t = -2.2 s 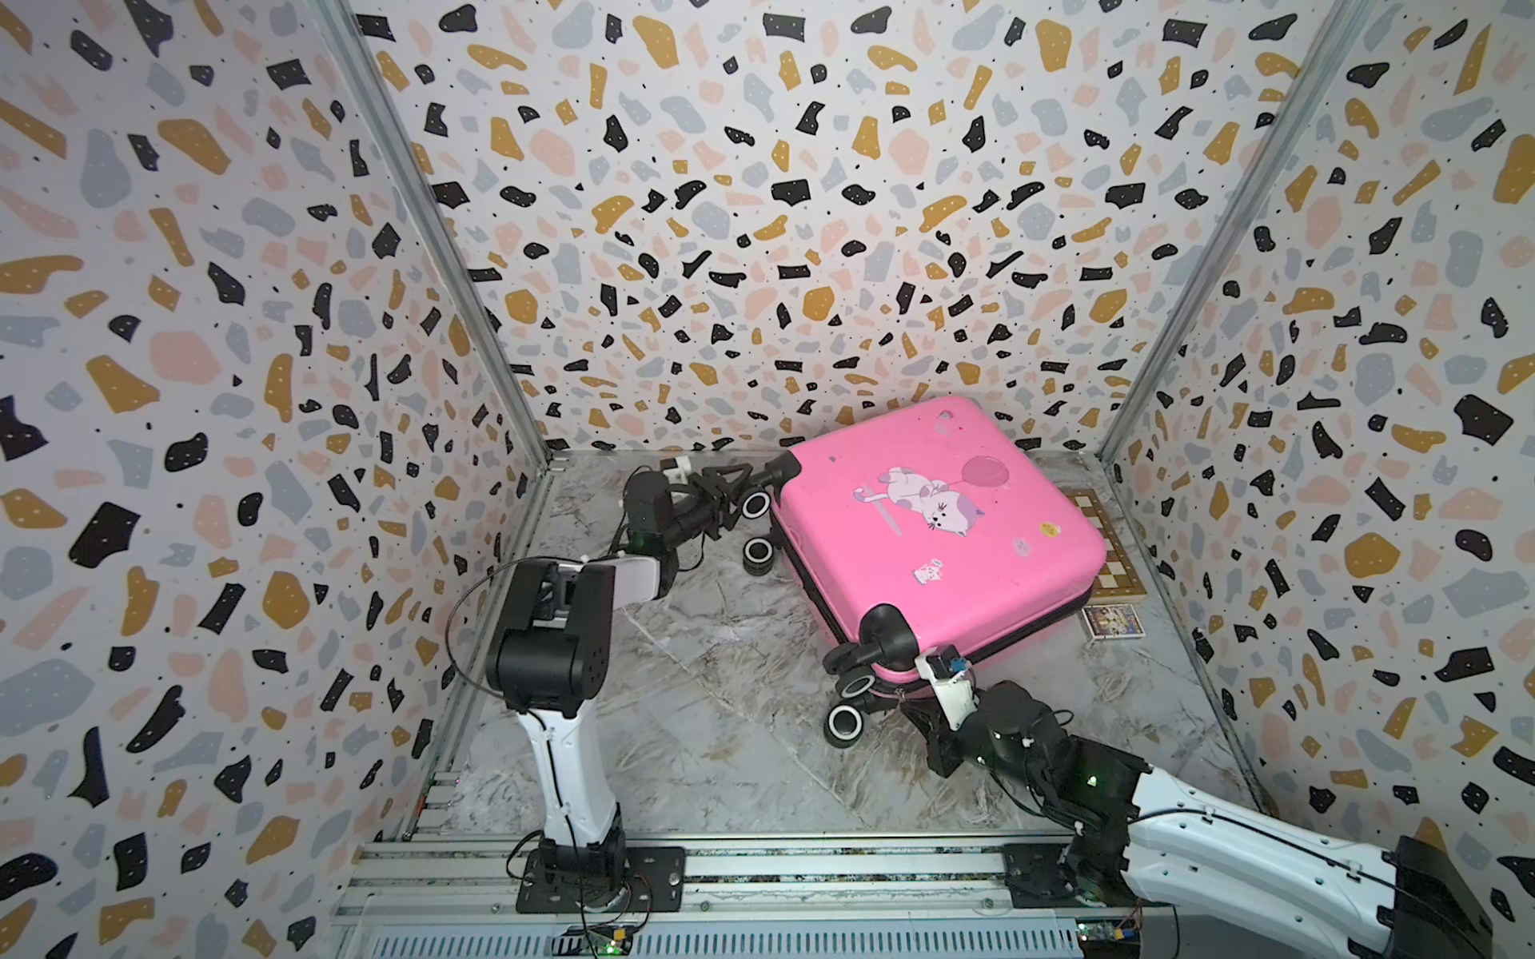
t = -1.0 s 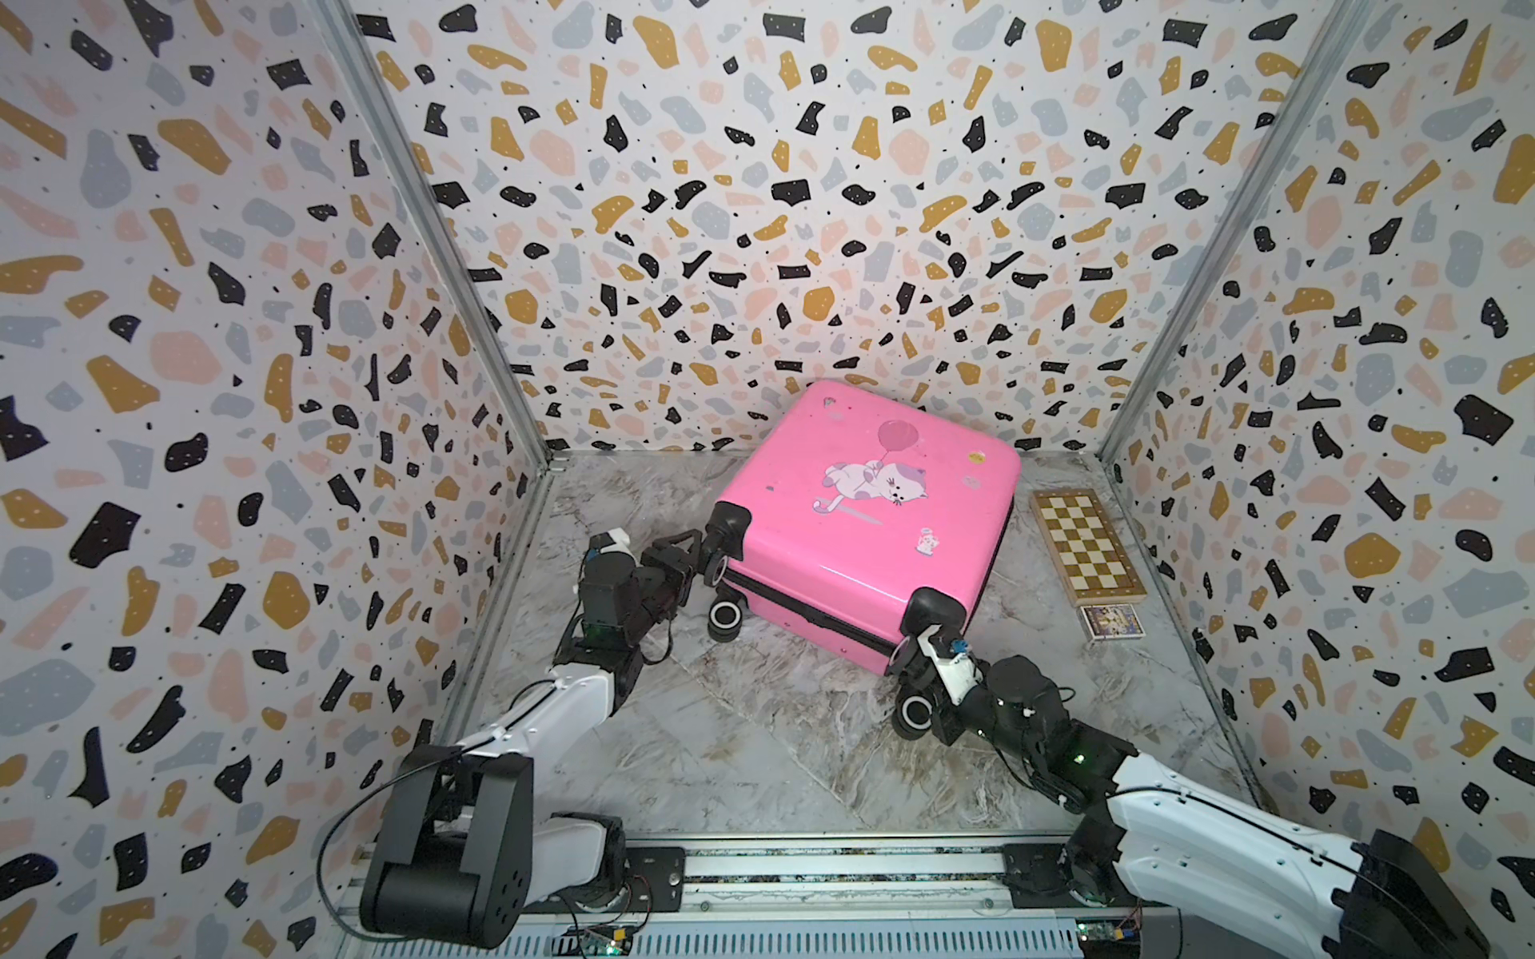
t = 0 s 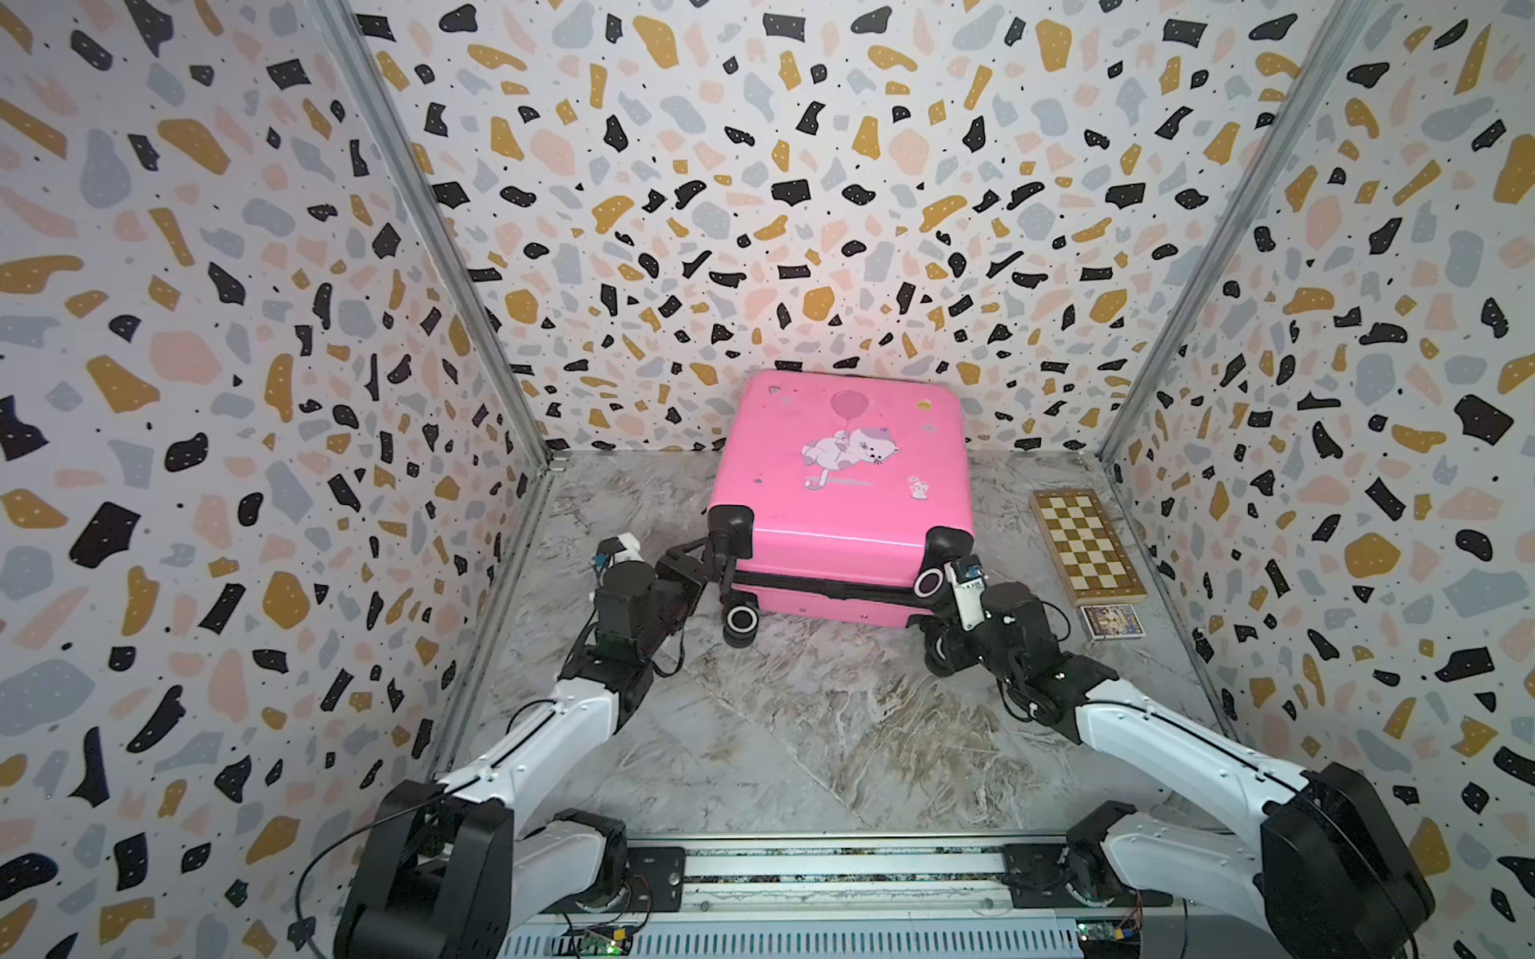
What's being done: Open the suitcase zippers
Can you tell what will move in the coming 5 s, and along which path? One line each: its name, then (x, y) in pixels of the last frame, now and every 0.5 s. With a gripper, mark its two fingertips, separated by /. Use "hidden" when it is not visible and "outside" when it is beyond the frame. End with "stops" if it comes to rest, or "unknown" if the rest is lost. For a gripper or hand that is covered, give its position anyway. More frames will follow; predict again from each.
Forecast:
pink suitcase: (842, 501) (878, 510) (896, 515) stops
robot's left gripper: (703, 567)/(713, 545) (780, 602)/(796, 586) (821, 623)/(839, 611) (790, 651)/(830, 643) (759, 633)/(778, 620) (785, 632)/(797, 621) (797, 645)/(810, 635) (794, 646)/(807, 637) (797, 652)/(812, 644) (768, 620)/(789, 613) (752, 607)/(804, 602)
robot's right gripper: (942, 614)/(944, 613) (927, 620)/(928, 619) (876, 638)/(877, 637) (880, 644)/(881, 643) (878, 645)/(879, 644) (860, 651)/(861, 650) (841, 656)/(841, 656) (821, 654)/(821, 653) (802, 658)/(807, 653) (831, 677)/(856, 648) (965, 579)/(1024, 572)

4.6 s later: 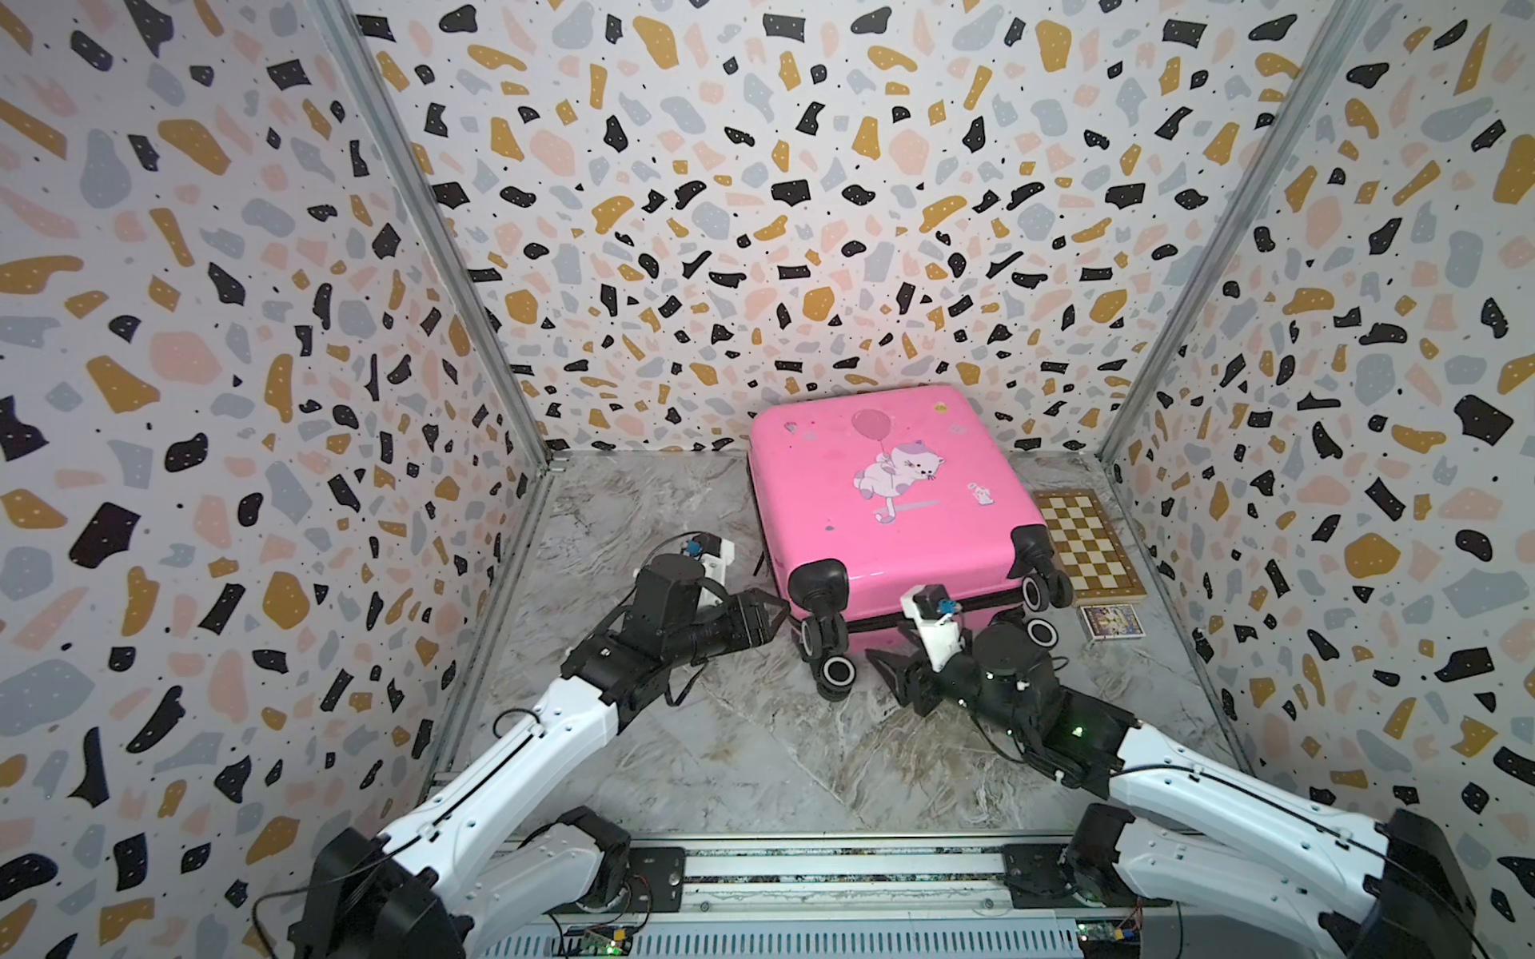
pink suitcase: (892, 518) (892, 518) (892, 518) (891, 518) (892, 522) (907, 526) (939, 502) (920, 486) (868, 506) (864, 512) (828, 542)
small card box: (1110, 621) hidden hidden hidden hidden hidden (1110, 621) hidden (1120, 614) (1122, 612) (1143, 609)
robot's left gripper: (759, 614)/(788, 605) (751, 611)/(804, 608) (751, 616)/(806, 614) (745, 612)/(800, 607) (734, 582)/(777, 564) (748, 557)/(777, 540) (790, 575)/(818, 562) (772, 568)/(801, 554) (702, 507)/(727, 484) (654, 464)/(679, 436) (589, 448)/(616, 423)
robot's right gripper: (868, 650)/(898, 626) (990, 561)/(1051, 562) (1017, 558)/(1076, 569) (1002, 583)/(1046, 590) (1011, 583)/(1037, 587) (1036, 576)/(1062, 581) (1063, 519)/(1088, 520) (980, 513)/(996, 505) (803, 547)/(831, 526) (741, 542)/(772, 523) (623, 647)/(653, 619)

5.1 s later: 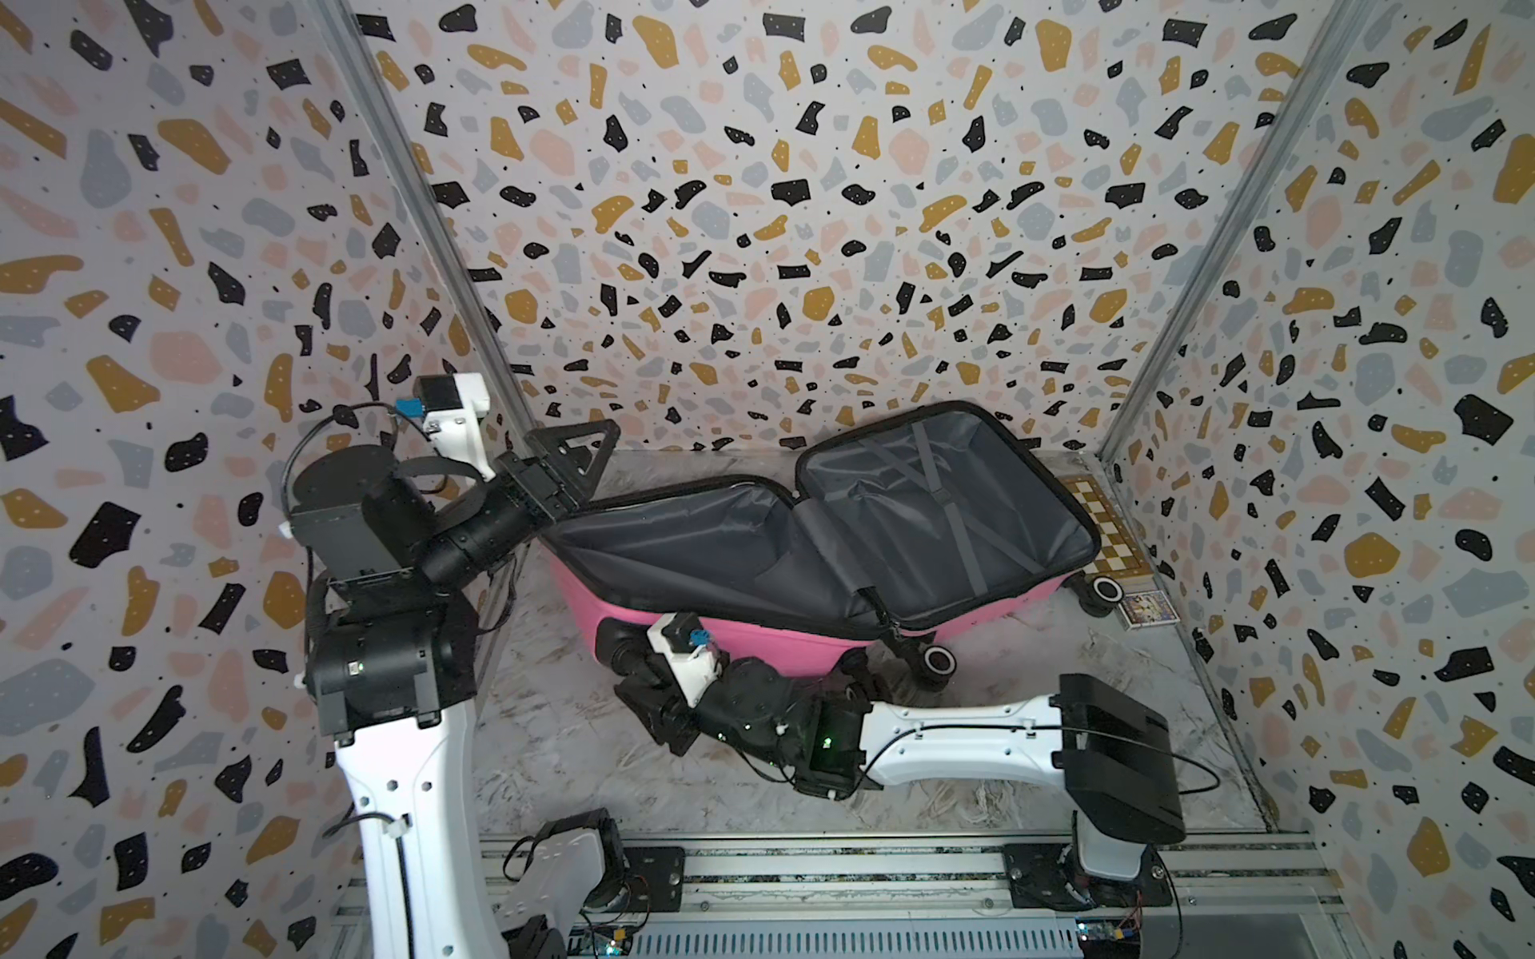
pink suitcase: (823, 547) (819, 547) (815, 561) (815, 561) (811, 564) (789, 578) (779, 599) stops
robot's left gripper: (588, 448)/(614, 424) (593, 452)/(618, 427) (645, 487)/(669, 461) (783, 626)/(826, 621) (751, 707)/(797, 705) (707, 704)/(751, 688) (687, 711)/(730, 692) (666, 651)/(721, 637) (643, 588)/(708, 573) (580, 600)/(644, 583) (577, 574)/(641, 562)
robot's right gripper: (619, 676)/(649, 647) (622, 727)/(664, 681) (773, 642)/(821, 606) (883, 575)/(914, 569) (837, 603)/(863, 593) (787, 657)/(813, 641) (768, 696)/(794, 676) (827, 688)/(871, 650) (989, 595)/(1048, 591) (1001, 583)/(1063, 581) (998, 568)/(1060, 565)

